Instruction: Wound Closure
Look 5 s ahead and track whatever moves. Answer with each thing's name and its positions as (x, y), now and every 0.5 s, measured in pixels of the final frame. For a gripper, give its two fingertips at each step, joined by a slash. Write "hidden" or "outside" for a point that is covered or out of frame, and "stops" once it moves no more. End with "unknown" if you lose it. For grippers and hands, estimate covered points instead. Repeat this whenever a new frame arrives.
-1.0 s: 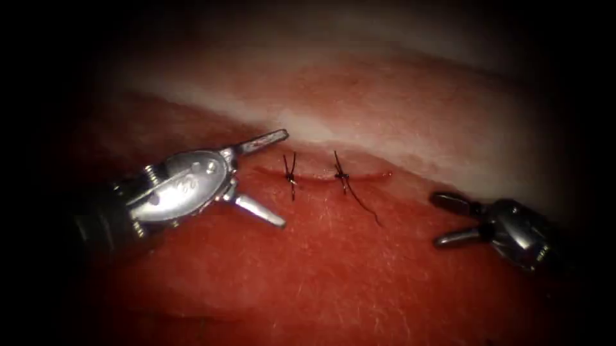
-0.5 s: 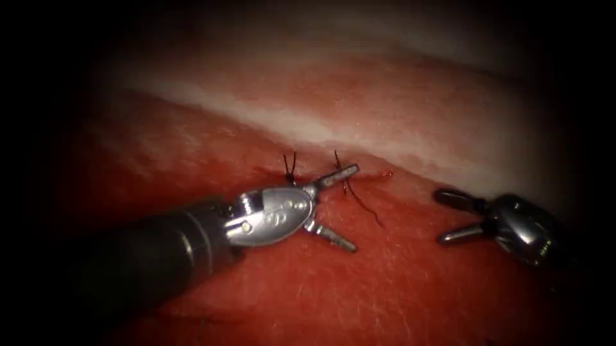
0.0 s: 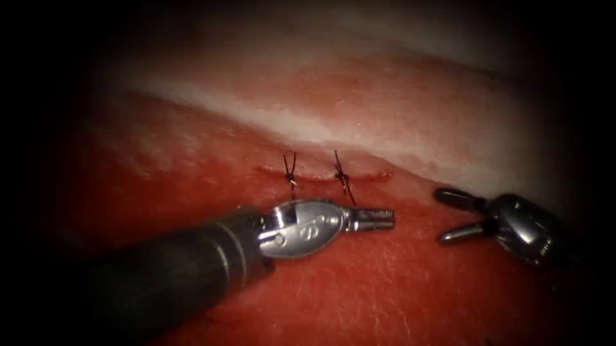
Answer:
black suture thread tail: (362, 209) hidden hidden (344, 200) hidden hidden hidden (270, 200) hidden (156, 123) (153, 125)
left gripper: (394, 214)/(394, 225) (364, 187)/(364, 198) (357, 193)/(356, 204) (363, 202)/(361, 213) (368, 206)/(366, 216) (346, 204)/(344, 215) (323, 202)/(323, 213) (301, 201)/(301, 211) (197, 129)/(197, 138) (166, 85)/(165, 138) (171, 91)/(171, 158)
right gripper: (434, 193)/(438, 238) (390, 175)/(388, 225) (340, 162)/(337, 209) (308, 162)/(314, 202) (289, 161)/(312, 199) (304, 167)/(320, 210) (318, 172)/(327, 220) (333, 178)/(335, 231) (437, 185)/(436, 236) (439, 185)/(437, 237) (420, 183)/(415, 234)

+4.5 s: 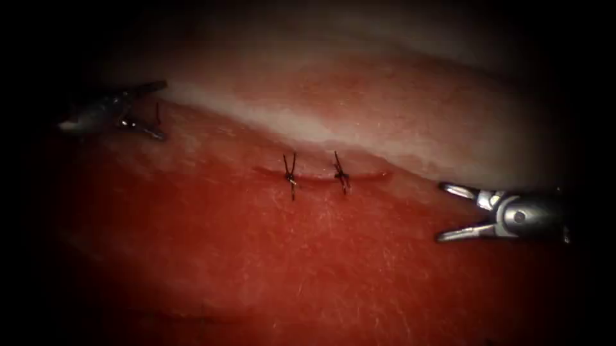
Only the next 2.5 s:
left gripper: (166, 85)/(165, 138) (171, 91)/(171, 158) (177, 97)/(178, 177) (190, 108)/(190, 195) (234, 140)/(225, 207) (232, 135)/(223, 202)
right gripper: (439, 185)/(437, 237) (420, 183)/(415, 234) (400, 180)/(394, 231) (386, 173)/(379, 224) (394, 146)/(390, 200) (413, 146)/(409, 201)

